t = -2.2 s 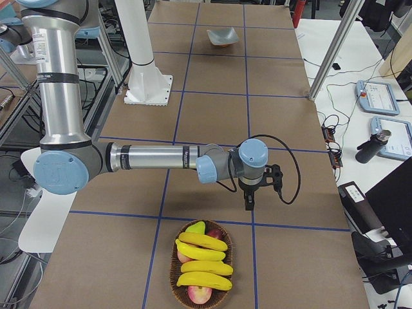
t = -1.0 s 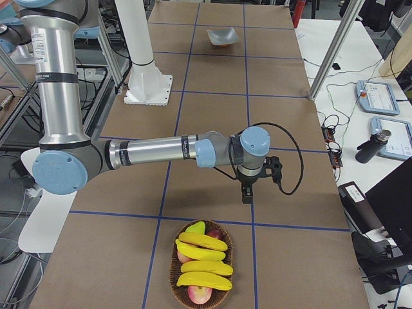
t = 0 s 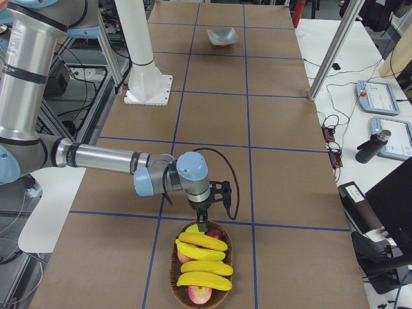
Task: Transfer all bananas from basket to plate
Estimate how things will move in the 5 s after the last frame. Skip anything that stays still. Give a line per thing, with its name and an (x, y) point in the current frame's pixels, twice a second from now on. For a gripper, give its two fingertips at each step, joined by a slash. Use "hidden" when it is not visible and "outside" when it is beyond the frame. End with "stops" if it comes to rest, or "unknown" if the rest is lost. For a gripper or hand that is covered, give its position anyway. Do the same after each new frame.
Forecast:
yellow banana: (203, 241) (203, 241) (203, 241) (203, 241) (204, 242) (208, 243) (209, 243) (209, 242) (209, 242) (211, 237) (224, 216)
robot's right gripper: (205, 206)/(205, 228) (209, 212)/(208, 231) (208, 220)/(207, 237) (204, 223)/(204, 239) (204, 228)/(205, 243) (207, 231)/(209, 244) (208, 230)/(211, 243) (206, 233)/(210, 246) (208, 235)/(211, 247) (210, 236)/(213, 245) (218, 228)/(221, 238)

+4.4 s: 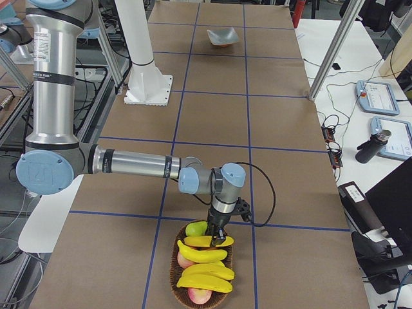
yellow banana: (209, 241) (221, 220) (234, 199) (244, 168) (250, 127) (256, 89) (248, 75) (240, 62) (235, 54) (233, 50) (230, 46)
robot's left gripper: outside/(232, 2) outside/(232, 2) outside/(232, 2) outside/(235, 3) (245, 5)/(246, 9) (247, 22)/(247, 24) (245, 34)/(245, 34) (244, 39)/(243, 36) (237, 42)/(235, 38) (230, 47)/(226, 41) (226, 48)/(221, 41)
robot's right gripper: (210, 236)/(212, 245) (216, 233)/(219, 242) (229, 203)/(232, 212) (250, 161)/(250, 170) (254, 115)/(254, 123) (250, 84)/(250, 92) (244, 66)/(243, 74) (235, 55)/(235, 62) (233, 50)/(233, 58) (231, 46)/(232, 54) (228, 45)/(229, 53)

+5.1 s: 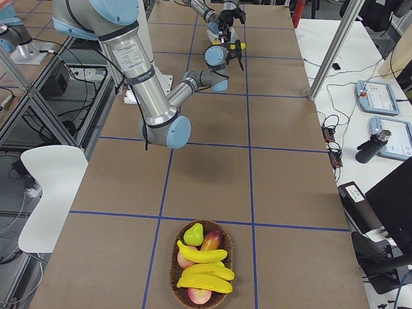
yellow banana: (230, 46) (228, 45) (226, 44) (225, 43) (225, 43) (225, 43) (224, 33) stops
robot's left gripper: (225, 48)/(220, 41) (221, 50)/(215, 42) (219, 51)/(214, 44) (218, 52)/(213, 45) (216, 51)/(213, 48) (216, 50)/(214, 47) (217, 39)/(217, 37) (221, 31)/(222, 30) (222, 33)/(223, 34) (220, 35)/(222, 36) (219, 35)/(221, 37)
robot's right gripper: (228, 45)/(229, 53) (225, 45)/(226, 52) (223, 44)/(225, 52) (223, 43)/(224, 51) (222, 43)/(223, 51) (220, 43)/(223, 60) (226, 72)/(228, 89) (240, 91)/(242, 108) (246, 98)/(247, 115) (248, 102)/(249, 119) (249, 104)/(250, 120)

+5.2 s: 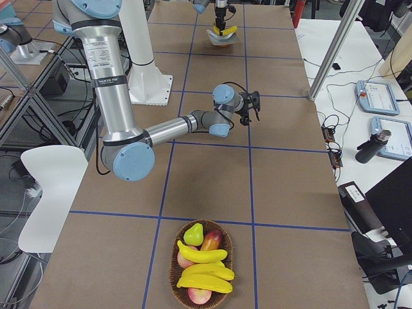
robot's left gripper: (219, 36)/(221, 37) (218, 38)/(220, 39) (218, 37)/(221, 39) (221, 29)/(225, 31) (229, 16)/(231, 17) (236, 9)/(236, 13) stops
robot's right gripper: (249, 104)/(250, 121) (249, 105)/(250, 121) (249, 105)/(250, 121) (250, 106)/(250, 123) (252, 129)/(253, 147) (249, 161)/(251, 180) (235, 202)/(236, 224) (222, 225)/(221, 250) (220, 245)/(222, 272) (210, 257)/(213, 286) (201, 261)/(202, 290)

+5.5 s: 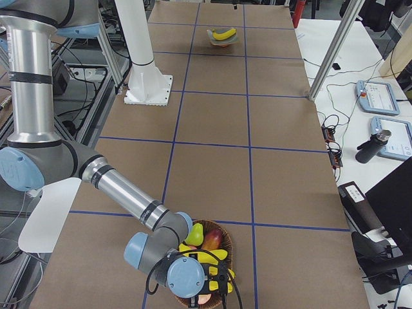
large yellow banana: (205, 283) (205, 283) (205, 283) (205, 283) (205, 283) (209, 280) (215, 278) (233, 262) (252, 245) (273, 197) (295, 139)
robot's left gripper: (236, 6)/(235, 11) (236, 6)/(235, 11) (236, 6)/(235, 11) (236, 6)/(236, 11) (236, 6)/(235, 11) (236, 6)/(235, 11) (236, 6)/(235, 11) (236, 7)/(235, 11) (238, 7)/(238, 11) (247, 10)/(248, 14) (254, 21)/(255, 24)
robot's right gripper: (196, 265)/(196, 294) (195, 266)/(196, 293) (193, 268)/(195, 294) (192, 270)/(195, 295) (192, 271)/(194, 295) (193, 275)/(194, 289) (201, 271)/(203, 284) (207, 271)/(209, 284) (230, 244)/(232, 258) (265, 184)/(266, 195) (286, 129)/(286, 138)

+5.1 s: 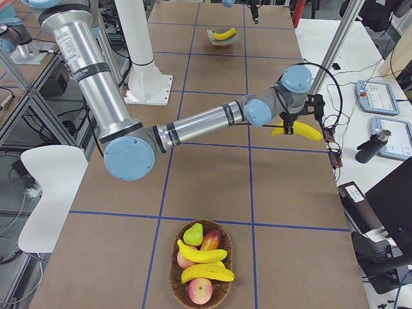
large yellow banana: (298, 130) (287, 103) (276, 81) (264, 71) (252, 60) (244, 53) (243, 52) (242, 50) (241, 48) (236, 45) (232, 41)
robot's left gripper: (254, 22)/(256, 25) (255, 29)/(257, 32) (256, 33)/(260, 35) (255, 36)/(258, 36) (251, 42)/(255, 39) (244, 47)/(247, 43) (238, 51)/(241, 47) (236, 53)/(239, 49) (237, 53)/(238, 52) (236, 53)/(237, 51) (231, 45)/(232, 44)
robot's right gripper: (286, 123)/(286, 132) (277, 93)/(277, 100) (263, 72)/(262, 79) (246, 60)/(245, 67) (235, 52)/(235, 60) (232, 48)/(232, 55) (231, 47)/(231, 54) (231, 45)/(231, 52) (231, 44)/(231, 52) (228, 46)/(229, 63) (238, 68)/(238, 86)

